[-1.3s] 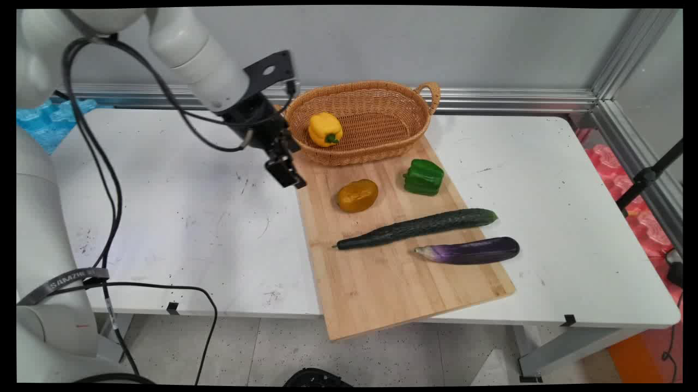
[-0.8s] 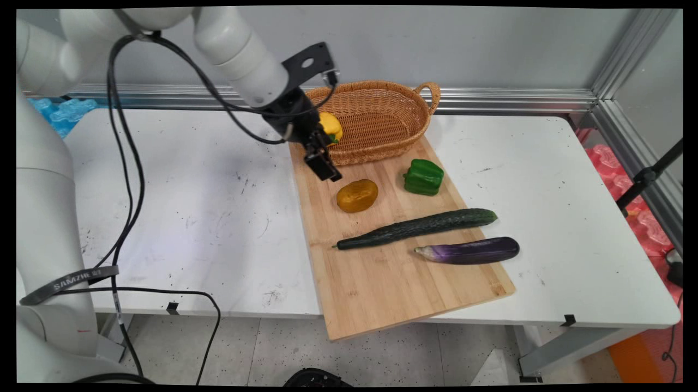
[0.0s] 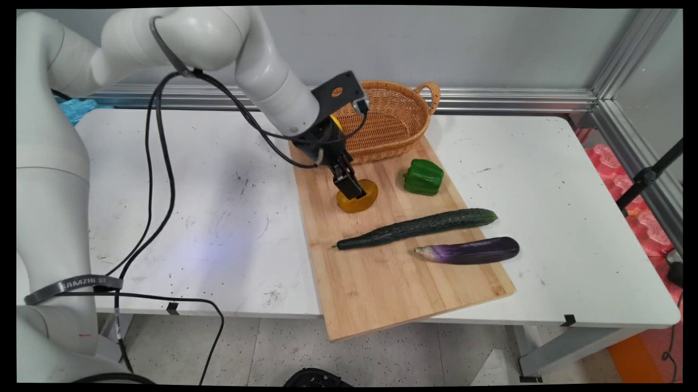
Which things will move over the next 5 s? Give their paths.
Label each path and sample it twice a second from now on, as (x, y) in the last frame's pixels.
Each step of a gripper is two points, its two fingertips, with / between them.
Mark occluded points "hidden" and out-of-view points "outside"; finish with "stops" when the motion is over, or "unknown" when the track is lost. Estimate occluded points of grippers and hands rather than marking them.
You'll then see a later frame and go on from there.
brown potato: (358, 195) (358, 195) (358, 195) (360, 194) (365, 189) (370, 165) (374, 132) (374, 105) (372, 93) stops
robot gripper: (354, 197)/(358, 187) (358, 205)/(356, 188) (359, 210)/(355, 189) (363, 209)/(357, 188) (369, 203)/(362, 184) (373, 178)/(367, 160) (376, 145)/(371, 128) (377, 118)/(372, 102) (375, 106)/(370, 90) stops

